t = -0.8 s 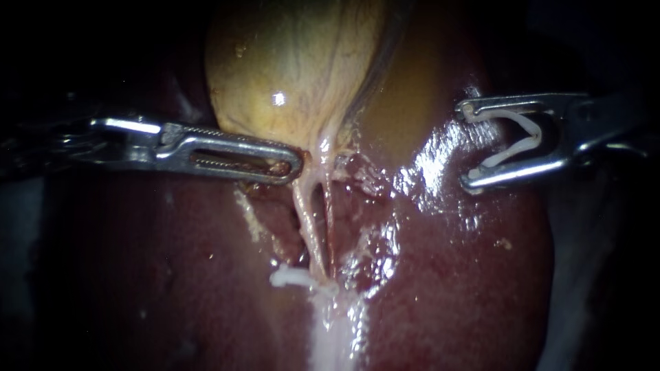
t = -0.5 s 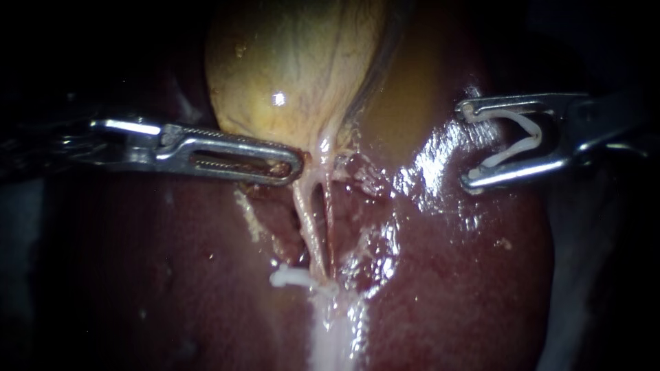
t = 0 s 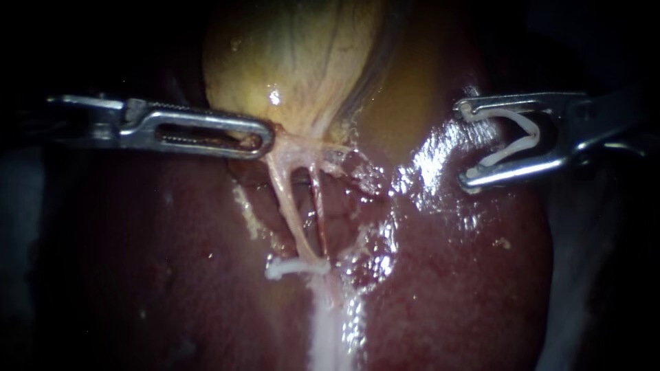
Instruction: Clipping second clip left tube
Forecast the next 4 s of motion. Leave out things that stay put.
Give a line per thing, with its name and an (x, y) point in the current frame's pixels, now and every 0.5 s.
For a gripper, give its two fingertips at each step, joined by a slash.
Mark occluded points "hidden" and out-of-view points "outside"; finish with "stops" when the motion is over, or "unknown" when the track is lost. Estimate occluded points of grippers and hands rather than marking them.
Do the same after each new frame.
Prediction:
white surgical clip: (503, 141) (481, 150) (430, 175) (376, 207) (343, 230) (324, 245) (310, 255) (298, 260) (289, 264)
left gripper: (272, 141)/(267, 135) (263, 135)/(258, 129) (259, 134)/(255, 127) (259, 136)/(255, 130) (261, 138)/(257, 132) (263, 140)/(259, 134) (265, 142)/(260, 136) stops
right gripper: (455, 106)/(461, 183) (435, 115)/(438, 193) (389, 141)/(386, 218) (338, 174)/(330, 250) (309, 199)/(300, 271) (298, 214)/(285, 282) (285, 228)/(269, 290) (269, 240)/(257, 293) (257, 250)/(247, 292)

